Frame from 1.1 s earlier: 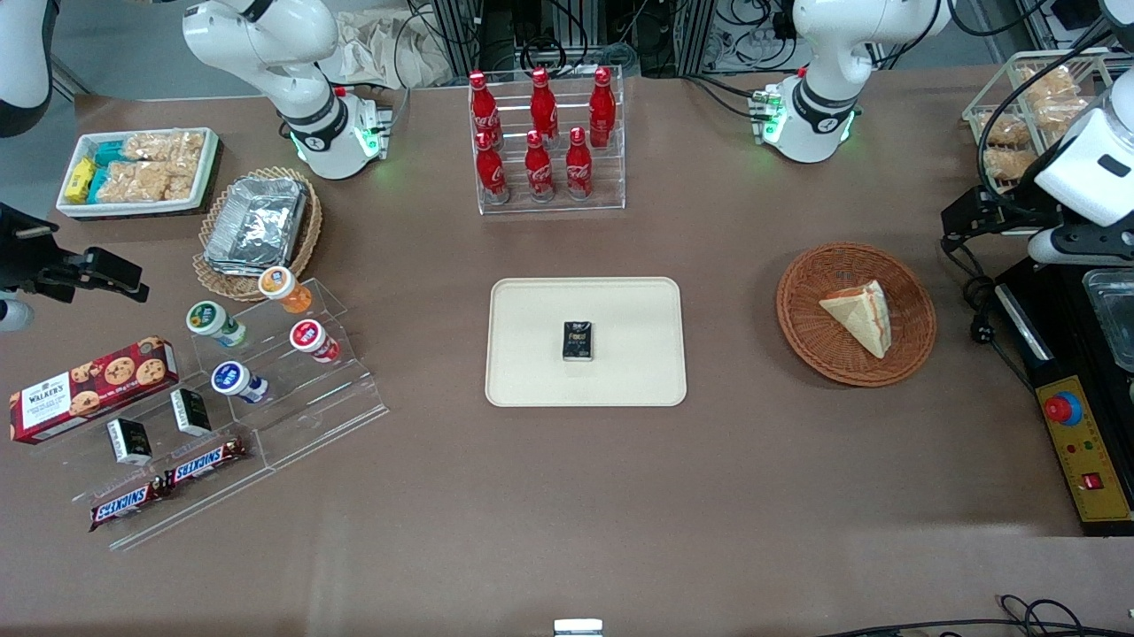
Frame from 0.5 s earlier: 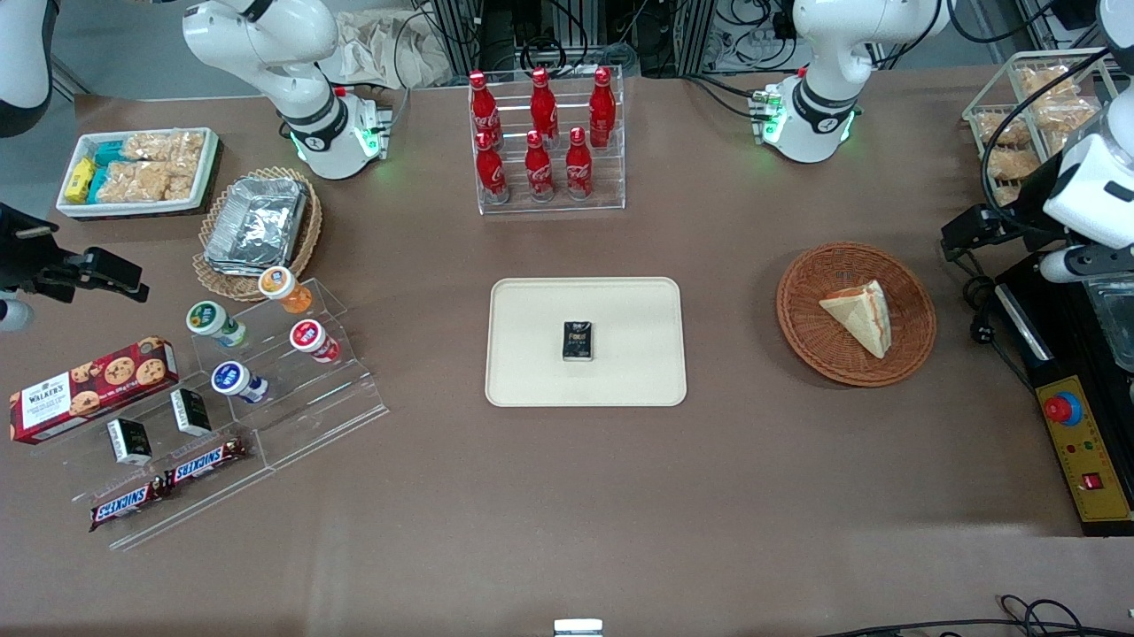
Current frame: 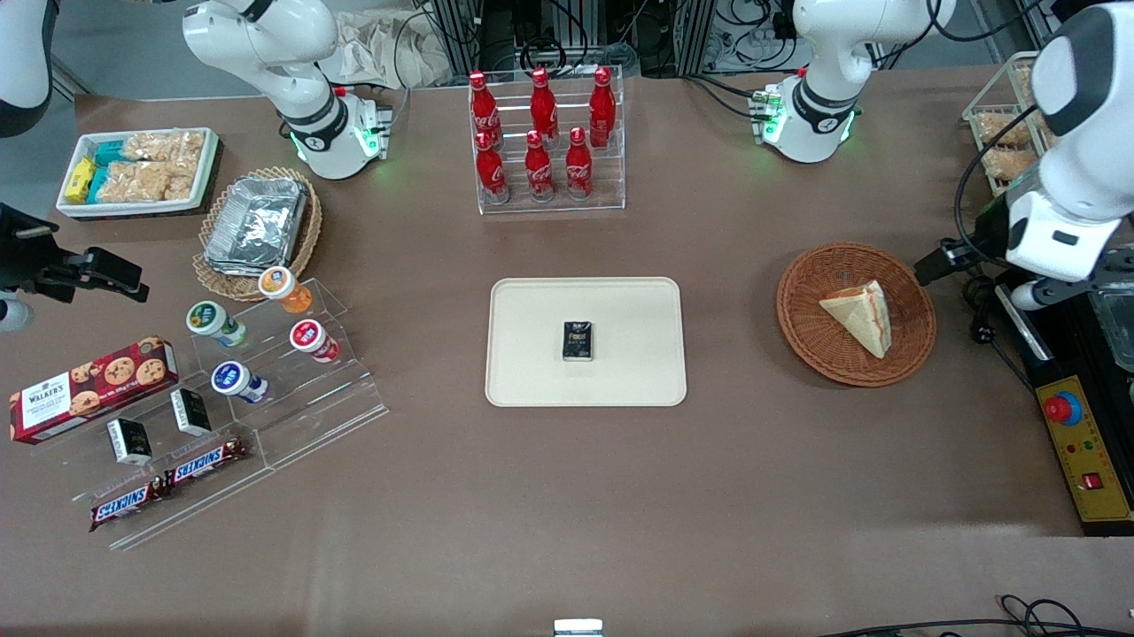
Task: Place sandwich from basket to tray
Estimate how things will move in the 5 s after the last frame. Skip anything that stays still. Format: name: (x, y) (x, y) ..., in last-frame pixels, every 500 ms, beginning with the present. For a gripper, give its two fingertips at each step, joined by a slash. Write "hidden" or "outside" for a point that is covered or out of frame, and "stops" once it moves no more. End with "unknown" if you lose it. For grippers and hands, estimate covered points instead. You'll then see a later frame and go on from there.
triangular wrapped sandwich: (861, 315) (861, 315) (861, 315) (861, 315) (865, 315) (884, 310) (887, 299) (831, 288) (776, 277) (695, 318) (658, 348)
gripper: (921, 282)/(977, 259) (892, 288)/(937, 264) (870, 295)/(911, 273) (862, 306)/(899, 284) (858, 309)/(884, 294) (865, 308)/(879, 301) (917, 282)/(930, 275) (930, 236)/(948, 231) (782, 237)/(800, 234) (669, 290)/(684, 290) (654, 328)/(667, 329)

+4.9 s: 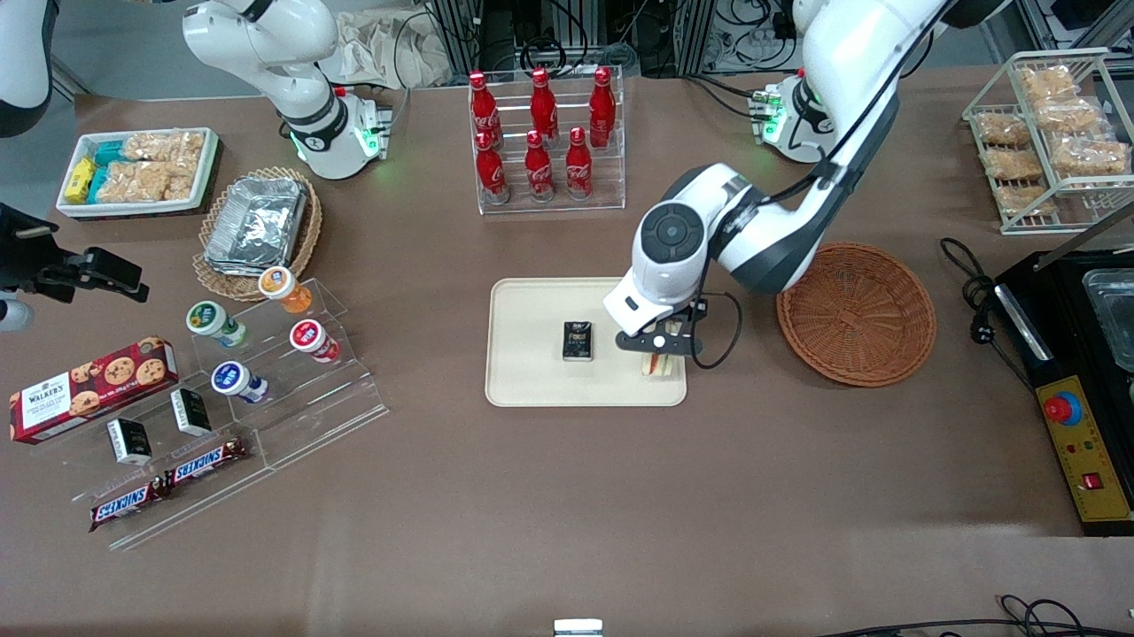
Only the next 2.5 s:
gripper: (654, 321)/(668, 322) (651, 336)/(664, 337) (643, 337)/(674, 339) (633, 341)/(680, 344) (637, 331)/(695, 325) (759, 309)/(824, 287)

